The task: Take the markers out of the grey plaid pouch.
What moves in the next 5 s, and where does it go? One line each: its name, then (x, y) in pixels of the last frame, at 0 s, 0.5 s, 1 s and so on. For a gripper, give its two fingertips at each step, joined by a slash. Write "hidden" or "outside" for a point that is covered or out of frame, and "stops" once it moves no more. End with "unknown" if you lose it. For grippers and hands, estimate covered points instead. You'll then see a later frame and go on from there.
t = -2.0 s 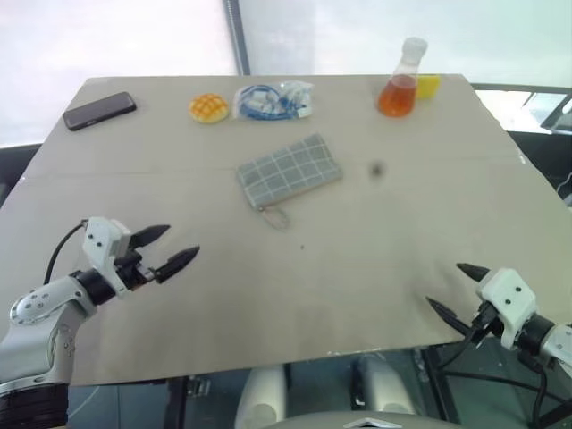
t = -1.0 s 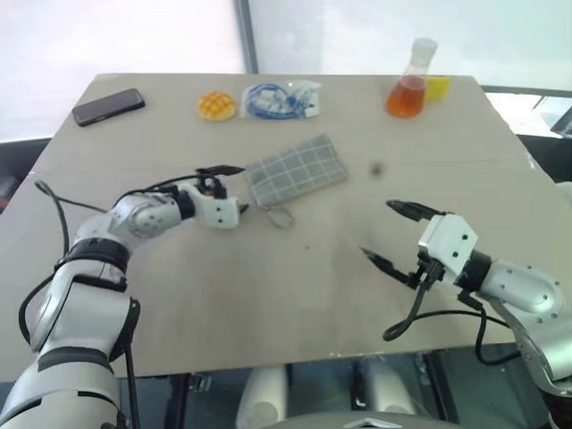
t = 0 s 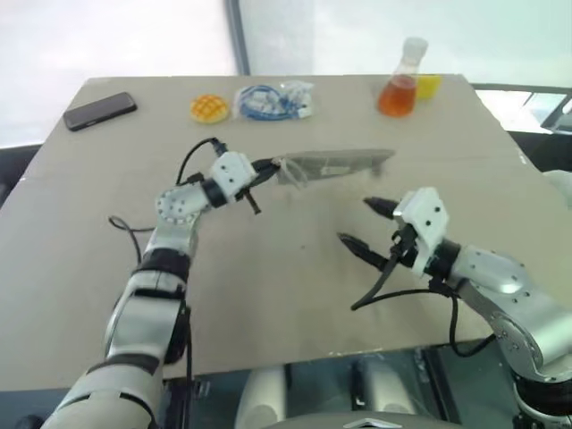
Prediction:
grey plaid pouch: (333, 165) (343, 180) (345, 191) (338, 200) (339, 208) (340, 206) (345, 225) (343, 231) (341, 231) (335, 221) (324, 206)
black marker with red cap: hidden hidden hidden hidden hidden hidden hidden hidden hidden (355, 211) (425, 167)
left gripper: (278, 163)/(280, 166) (286, 186)/(289, 189) (290, 199)/(292, 203) (284, 203)/(286, 207) (286, 202)/(288, 206) (289, 202)/(291, 206) (301, 228)/(303, 233) (302, 239)/(303, 244) (301, 242)/(303, 247) (290, 231)/(292, 234) (274, 215)/(276, 219)
right gripper: (363, 200)/(337, 234) (330, 205)/(315, 228) (344, 198)/(335, 212) (419, 178)/(419, 184) (388, 184)/(387, 188) (327, 199)/(327, 203) (327, 221)/(327, 226) (329, 226)/(329, 231) (320, 230)/(321, 236) (346, 208)/(346, 214) (420, 168)/(418, 172)

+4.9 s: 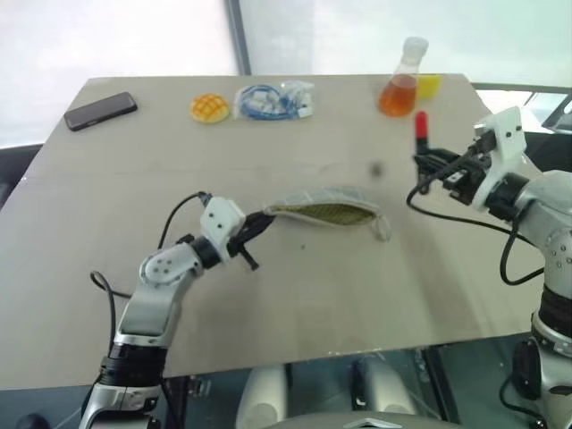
grey plaid pouch: (323, 206) (329, 207) (339, 225) (334, 227) (329, 230) (328, 218) (314, 200) (328, 203) (347, 224) (342, 229) (333, 231)
black marker with red cap: (422, 153) (435, 208) (435, 209) (433, 209) (431, 208) hidden (431, 208) stops
green highlighter: hidden (320, 208) (341, 227) hidden hidden (329, 221) (317, 204) (325, 207) hidden (333, 238) hidden
left gripper: (273, 214)/(274, 217) (282, 223)/(284, 227) (291, 238)/(293, 241) (298, 247)/(300, 251) (305, 256)/(307, 261) (290, 236)/(292, 240) (277, 221)/(278, 224) (290, 230)/(292, 233) (301, 247)/(303, 250) (305, 252)/(304, 256) (295, 255)/(295, 257)
right gripper: (416, 156)/(414, 160) (433, 201)/(430, 206) (425, 192)/(422, 197) (376, 208)/(373, 219) (327, 223)/(324, 241) (343, 200)/(338, 215) (374, 194)/(367, 210) (362, 203)/(348, 222) (343, 214)/(341, 220) (329, 232)/(328, 241) (310, 232)/(308, 243)

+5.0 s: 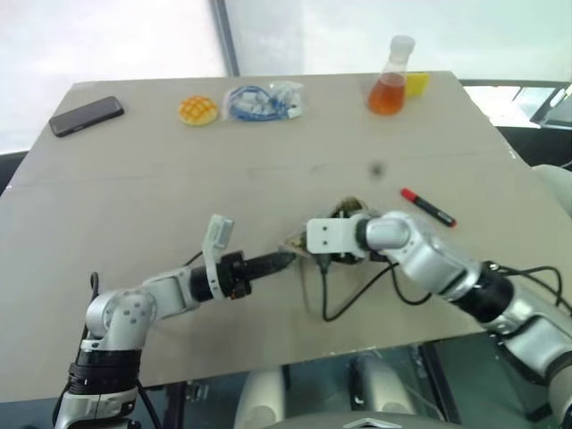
grey plaid pouch: (333, 231) (346, 219) (359, 208) (424, 189) (515, 203) (518, 210) (517, 209) (517, 208) (513, 201) (462, 169) (376, 167)
black marker with red cap: (428, 207) (432, 209) (435, 210) (436, 210) (441, 200) (438, 198) (437, 198) (437, 198) (439, 200) (435, 198) hidden
green highlighter: hidden hidden hidden (459, 101) (411, 101) (386, 193) (388, 210) (390, 206) stops
left gripper: (295, 255)/(295, 257) (294, 238)/(295, 241) (294, 220)/(295, 224) (266, 214)/(267, 217) (264, 201)/(265, 204) (274, 198)/(275, 201) (275, 199)/(276, 201) (275, 199)/(276, 202) (277, 201)/(278, 204) (289, 204)/(290, 207) (306, 194)/(306, 198)
right gripper: (310, 232)/(308, 243) (341, 188)/(338, 196) (371, 143)/(368, 149) (474, 75)/(469, 80) (423, 73)/(419, 78) (384, 177)/(379, 181) (431, 200)/(423, 211) (493, 199)/(479, 218) (497, 189)/(487, 198) (451, 169)/(448, 173) (373, 171)/(372, 177)

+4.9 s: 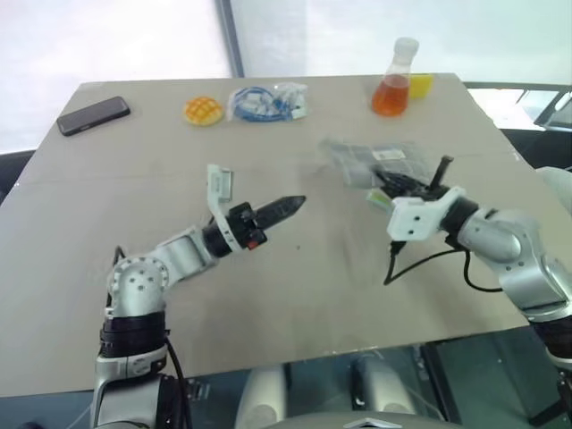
grey plaid pouch: (379, 164) (366, 179) (366, 151) (385, 100) (384, 131) (351, 173) (342, 172) (221, 164) (208, 188) (196, 212) (196, 215)
left gripper: (306, 198)/(305, 200) (309, 179)/(309, 189) (306, 174)/(306, 187) (304, 174)/(306, 186) (298, 161)/(302, 174) (307, 161)/(310, 175) (312, 163)/(310, 168) (192, 164)/(193, 169) (211, 201)/(221, 209) (230, 237)/(249, 249) (201, 248)/(207, 266)
right gripper: (375, 168)/(374, 173) (363, 184)/(364, 190) (381, 152)/(380, 157) (413, 97)/(410, 102) (403, 130)/(401, 136) (366, 173)/(367, 179) (350, 174)/(353, 181) (382, 167)/(367, 198) (399, 198)/(377, 230) (417, 230)/(387, 262) (416, 233)/(385, 267)

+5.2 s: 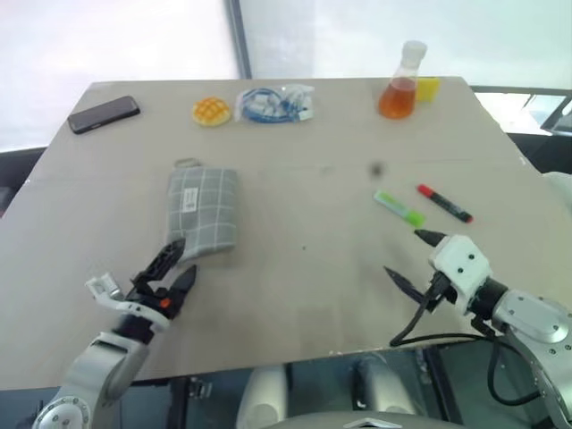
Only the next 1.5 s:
grey plaid pouch: (202, 213) (200, 213) (181, 167) (184, 183)
left gripper: (185, 239)/(196, 265) (186, 239)/(192, 255) (154, 170)/(163, 181) (204, 232)/(216, 256)
right gripper: (414, 231)/(383, 266) (375, 231)/(355, 287) (370, 229)/(351, 286) (392, 239)/(370, 286)

